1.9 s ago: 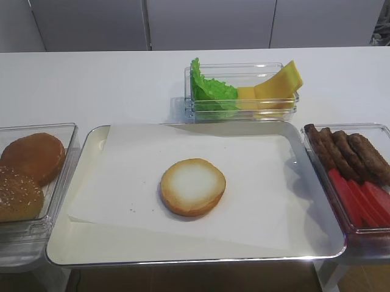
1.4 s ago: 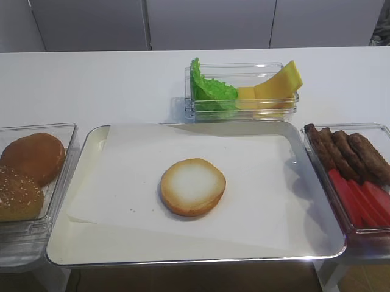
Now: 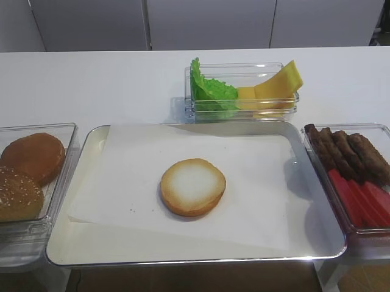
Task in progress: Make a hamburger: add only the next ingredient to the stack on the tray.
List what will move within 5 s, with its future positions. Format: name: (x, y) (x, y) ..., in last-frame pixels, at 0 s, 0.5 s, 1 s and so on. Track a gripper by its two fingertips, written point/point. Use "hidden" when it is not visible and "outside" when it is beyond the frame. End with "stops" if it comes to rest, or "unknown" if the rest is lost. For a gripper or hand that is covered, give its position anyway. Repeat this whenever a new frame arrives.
green lettuce leaf: (211, 93) (211, 93) (211, 93) (211, 93) (210, 93) (209, 87) (207, 80) (218, 79) (233, 79) (233, 98) (229, 123)
robot's right gripper: outside (322, 6)/(355, 18) (214, 27)/(241, 33) (181, 62)/(205, 65) (192, 71)/(201, 71) (196, 72)/(198, 72) (199, 55)/(201, 55) (211, 34)/(213, 34) (229, 22)/(232, 22) (238, 93)/(240, 93) (228, 102)/(230, 102)

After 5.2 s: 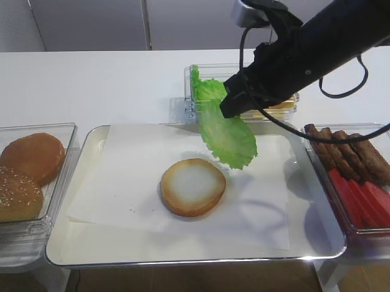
green lettuce leaf: (227, 135) (217, 150) (206, 164) (200, 172) (199, 181) (198, 184) stops
robot's right gripper: (226, 109)/(228, 109) (201, 127)/(204, 126) (193, 148)/(195, 147) (200, 161)/(202, 160) (195, 172)/(206, 165) (203, 153)/(232, 138) (319, 112)/(348, 106) outside outside stops

